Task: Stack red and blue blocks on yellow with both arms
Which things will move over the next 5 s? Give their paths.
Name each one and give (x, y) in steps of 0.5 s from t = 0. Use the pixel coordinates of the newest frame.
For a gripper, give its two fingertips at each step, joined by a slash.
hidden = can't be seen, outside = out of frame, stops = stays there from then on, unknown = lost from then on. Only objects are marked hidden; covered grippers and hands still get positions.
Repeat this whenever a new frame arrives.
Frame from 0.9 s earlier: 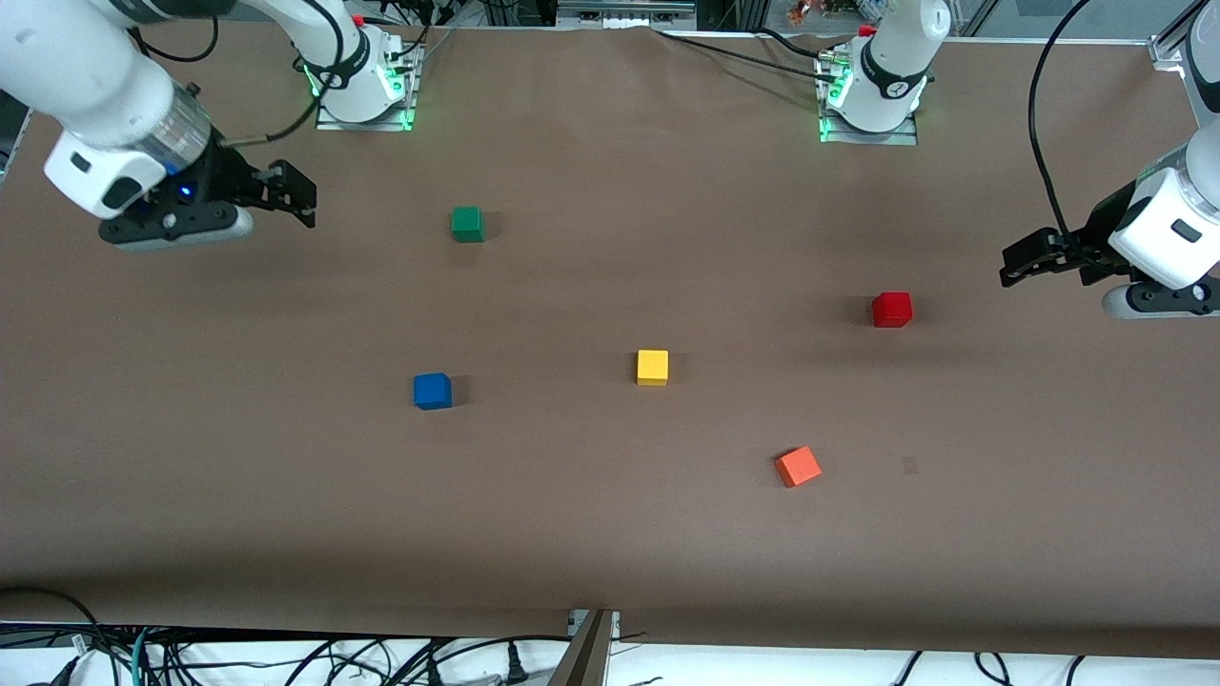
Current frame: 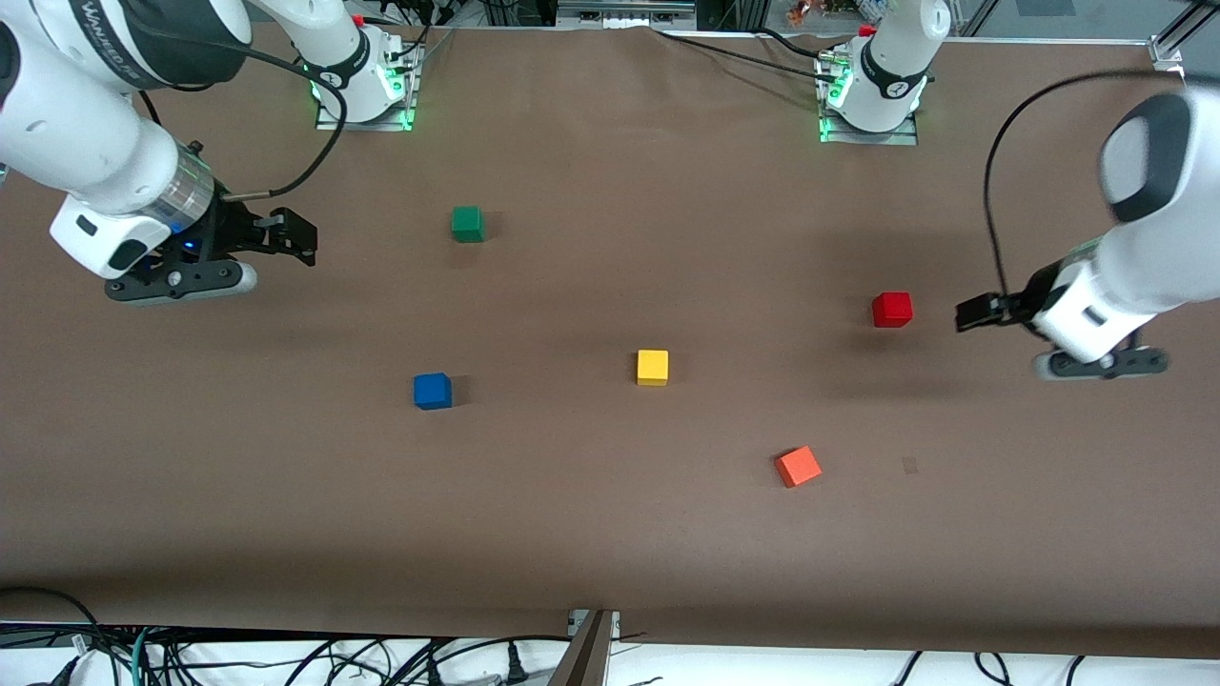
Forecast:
red block: (892, 309) (892, 309) (892, 309) (892, 309) (892, 310) (882, 319) (799, 348) (691, 361) hidden hidden hidden
robot's left gripper: (960, 324)/(1024, 321) (914, 333)/(969, 335) (889, 320)/(939, 324) (876, 313)/(924, 317) (880, 312)/(913, 317) (881, 324)/(910, 327) (793, 352)/(824, 353) (678, 358)/(709, 358) (646, 367)/(677, 366) stops
robot's right gripper: (238, 269)/(309, 261) (227, 266)/(299, 257) (226, 267)/(298, 259) (237, 271)/(306, 263) (242, 272)/(311, 264) (243, 272)/(312, 265) (285, 324)/(347, 316) (387, 392)/(439, 390) (408, 397)/(456, 395) (422, 395)/(451, 393) (429, 386)/(462, 383)

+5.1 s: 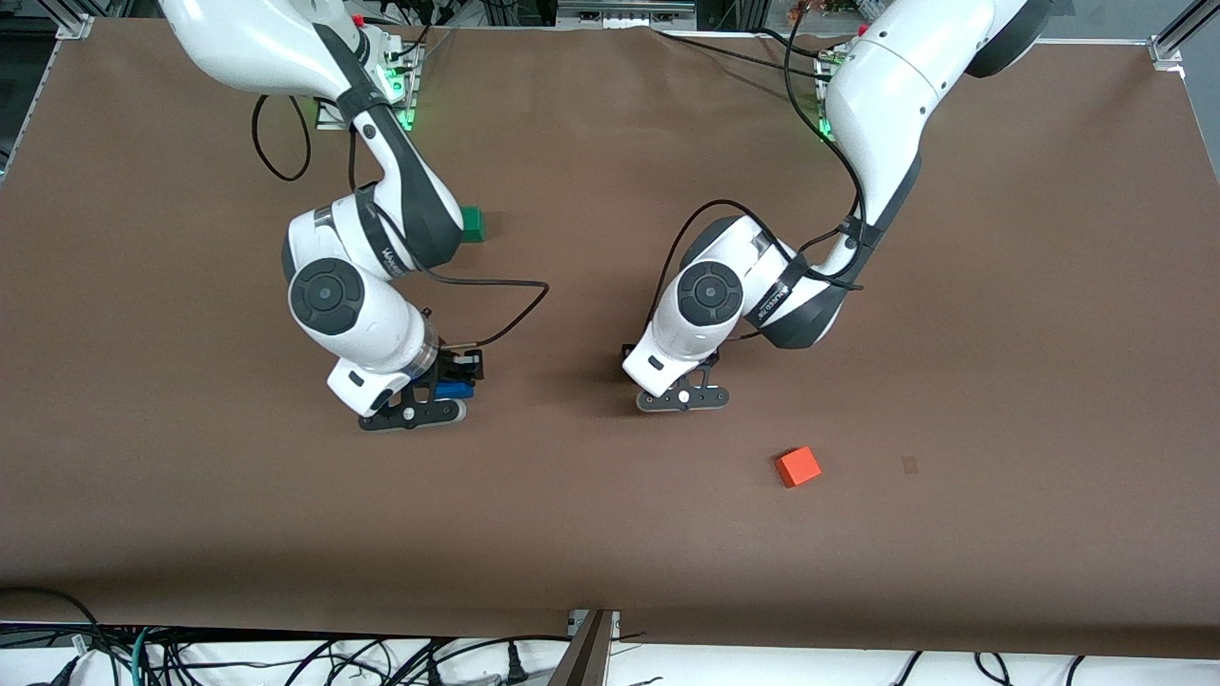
blue block: (454, 381) (497, 364) (588, 338) (646, 326) (656, 330) hidden hidden (654, 349) stops
robot's left gripper: (636, 369)/(681, 367) (676, 398)/(731, 390) (857, 380)/(924, 366) (1009, 309)/(1083, 300) (998, 294)/(1072, 287) stops
robot's right gripper: (436, 385)/(469, 381) (477, 369)/(510, 366) (573, 340)/(605, 343) (629, 330)/(660, 335) (638, 342)/(669, 346) (639, 353)/(670, 357) (626, 350)/(680, 357) (576, 333)/(636, 346) (407, 303)/(477, 311) (286, 251)/(357, 252) (225, 233)/(296, 230)

